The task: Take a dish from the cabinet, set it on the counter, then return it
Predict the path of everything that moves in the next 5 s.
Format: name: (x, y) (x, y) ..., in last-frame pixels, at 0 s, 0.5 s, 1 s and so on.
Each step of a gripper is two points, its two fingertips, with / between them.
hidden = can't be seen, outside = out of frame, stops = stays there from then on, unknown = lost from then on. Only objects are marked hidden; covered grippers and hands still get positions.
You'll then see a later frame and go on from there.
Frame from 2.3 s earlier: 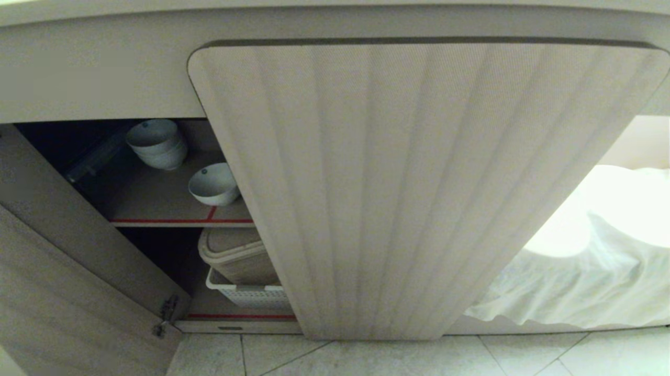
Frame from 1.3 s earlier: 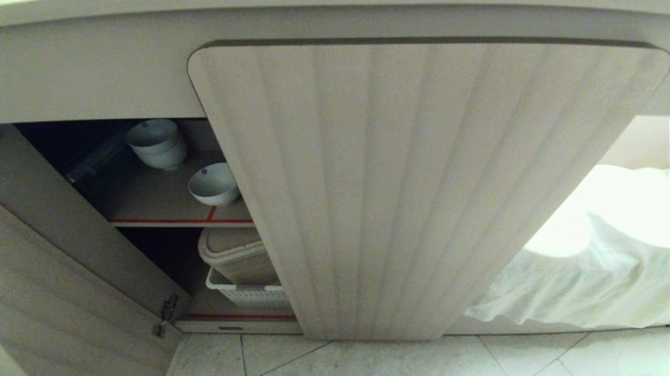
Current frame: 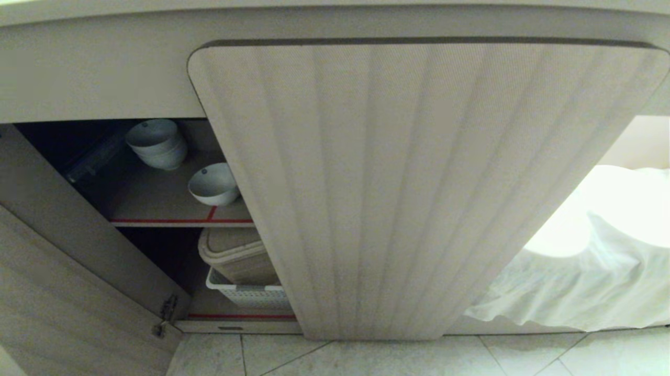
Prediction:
ribbed beige cabinet door: (59, 313) (66, 292) (72, 263) (76, 229) (77, 216) (77, 216) (77, 216) (77, 216) (77, 216) (84, 212) (105, 200)

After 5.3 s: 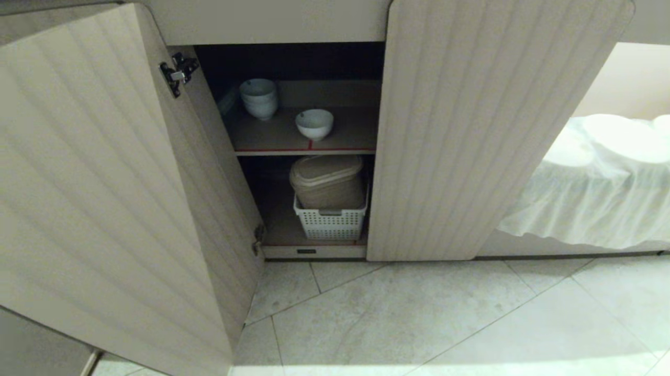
ribbed beige cabinet door: (119, 191) (138, 190) stops

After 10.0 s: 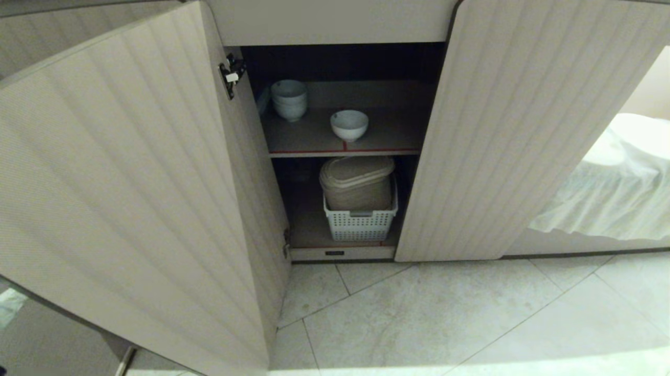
ribbed beige cabinet door: (142, 192) (142, 192) (142, 192) (143, 192) (146, 192) (150, 191) (153, 190) (158, 189) (163, 188) (174, 186) (189, 182)
robot's left gripper: (10, 292)/(11, 291) (24, 279)/(25, 278) (28, 274)/(29, 272) (46, 285)/(47, 284) (55, 286)/(56, 285) (75, 293)/(75, 293) (98, 288)/(99, 287) (128, 278)/(128, 277) (145, 256)/(146, 256) (167, 245)/(167, 245) (183, 222)/(183, 221)

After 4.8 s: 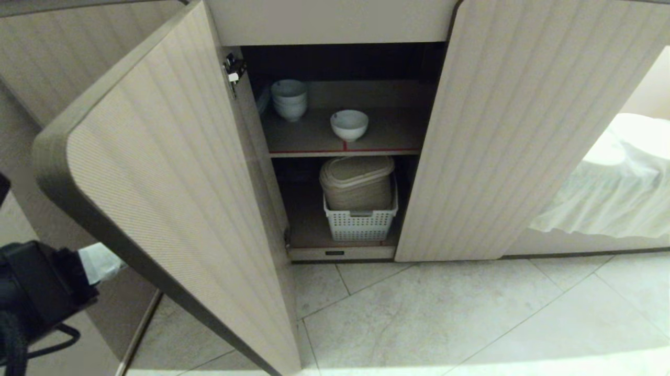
ribbed beige cabinet door: (183, 184) (197, 180) (213, 176) (234, 172) (259, 167) (290, 159) (308, 152) (326, 144) (335, 134) (332, 126) (328, 122)
robot's left gripper: (173, 224)/(174, 223) (193, 209)/(193, 208) (210, 199)/(211, 198) (229, 185)/(230, 184) (249, 178)/(250, 177) (272, 167)/(273, 166) (325, 137)/(326, 136) (377, 125)/(379, 125) (380, 109)/(382, 108) (368, 95)/(369, 94) (361, 94)/(363, 93)

